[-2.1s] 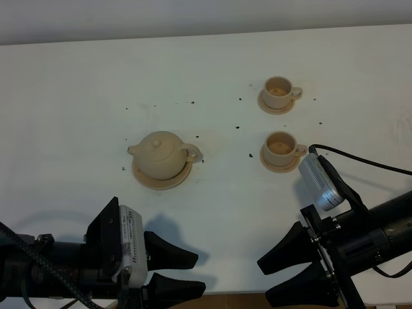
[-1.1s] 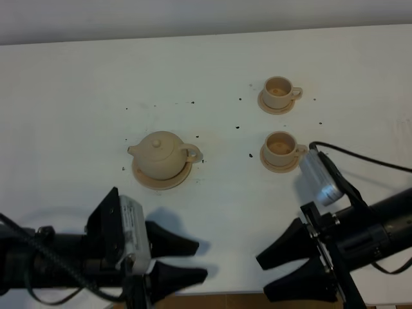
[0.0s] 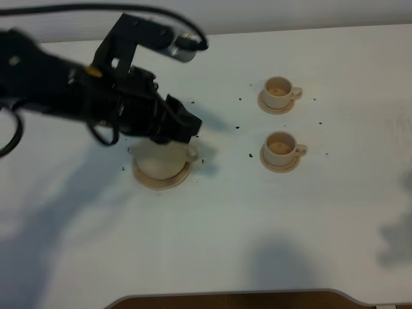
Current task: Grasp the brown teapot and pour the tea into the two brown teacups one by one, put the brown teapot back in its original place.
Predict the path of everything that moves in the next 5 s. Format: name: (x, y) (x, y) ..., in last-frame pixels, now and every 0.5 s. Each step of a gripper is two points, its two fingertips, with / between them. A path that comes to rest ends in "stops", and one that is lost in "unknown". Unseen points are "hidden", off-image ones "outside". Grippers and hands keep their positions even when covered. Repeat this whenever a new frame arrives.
left gripper: (189, 127)/(200, 126) (205, 110)/(216, 114) (230, 106)/(240, 109) (243, 117)/(257, 110) (239, 127)/(255, 120) (247, 150)/(268, 147) (231, 153)/(258, 153) (218, 157)/(244, 161) (205, 158)/(228, 168) (192, 159)/(212, 175) (186, 171)/(206, 186)

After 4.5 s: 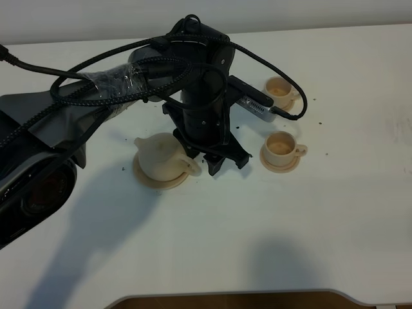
left gripper: (192, 159)/(212, 174) (186, 171)/(206, 186) (180, 183)/(199, 197) (172, 189)/(191, 203) (170, 189)/(189, 202) (162, 202)/(180, 216) (158, 202)/(176, 216) (156, 198)/(175, 213) (157, 189)/(177, 203) (151, 183)/(173, 196) (139, 183)/(161, 195)

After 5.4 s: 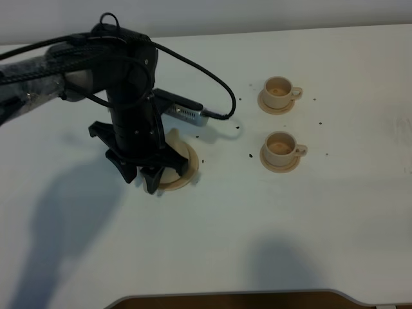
brown teapot: (164, 160) (164, 160) (164, 160) (164, 160) (164, 160) (164, 160) (164, 160) (164, 160) (165, 157) (166, 155) (172, 148)
left gripper: (129, 183)/(151, 194) (131, 181)/(154, 192) (132, 183)/(154, 193) (132, 184)/(154, 194) (132, 184)/(154, 193) (133, 185)/(154, 192) (136, 184)/(152, 190) (139, 184)/(150, 188) (139, 179)/(148, 183) (139, 174)/(147, 178) (143, 164)/(150, 169)

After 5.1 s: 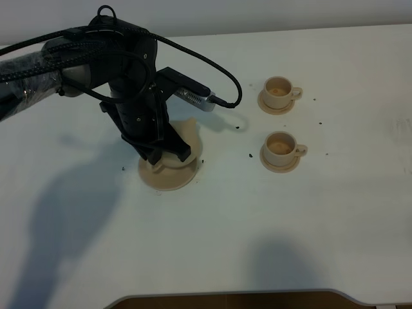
brown teapot: (176, 144) (191, 127) (225, 118) (235, 128) (236, 130) (238, 128) (241, 125) (247, 120) (251, 117) (253, 115) (254, 114)
left gripper: (146, 160)/(153, 165) (162, 143)/(168, 147) (192, 131)/(197, 135) (202, 131)/(205, 137) (205, 128)/(206, 135) (207, 126)/(208, 133) (210, 122)/(211, 129) (216, 116)/(216, 122) (221, 109)/(221, 116) (225, 104)/(225, 110) (227, 100)/(226, 107)

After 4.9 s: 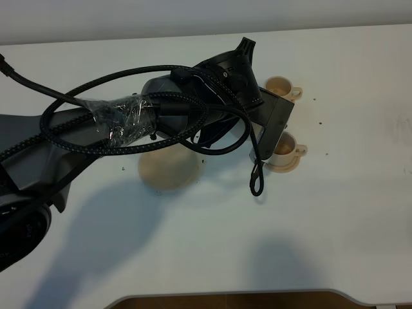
brown teapot: (254, 114) (253, 113) (256, 109) (259, 105) (260, 103) (260, 101) stops
left gripper: (227, 101)/(226, 108) (228, 98)/(226, 104) (232, 93)/(230, 99) (237, 86)/(234, 92) (239, 82)/(237, 88) (242, 78)/(239, 85) (243, 77)/(240, 83) (244, 76)/(241, 82) stops

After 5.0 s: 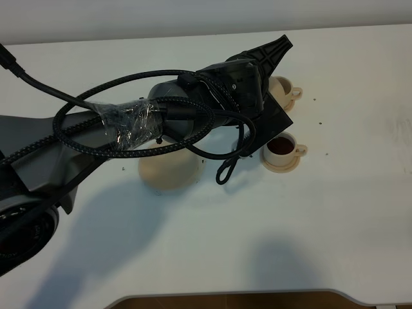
brown teapot: (261, 99) (254, 112) (258, 110) (254, 128) (232, 158) (218, 118) (225, 71) (231, 67) (238, 67) stops
left gripper: (246, 74)/(243, 80) (233, 92)/(231, 98) (234, 95)/(232, 101) (224, 125)/(224, 131) (200, 165)/(203, 171) (186, 125)/(189, 130) (194, 75)/(196, 80) (202, 65)/(203, 71) (207, 65)/(209, 71) (206, 65)/(207, 71) (209, 62)/(209, 68)

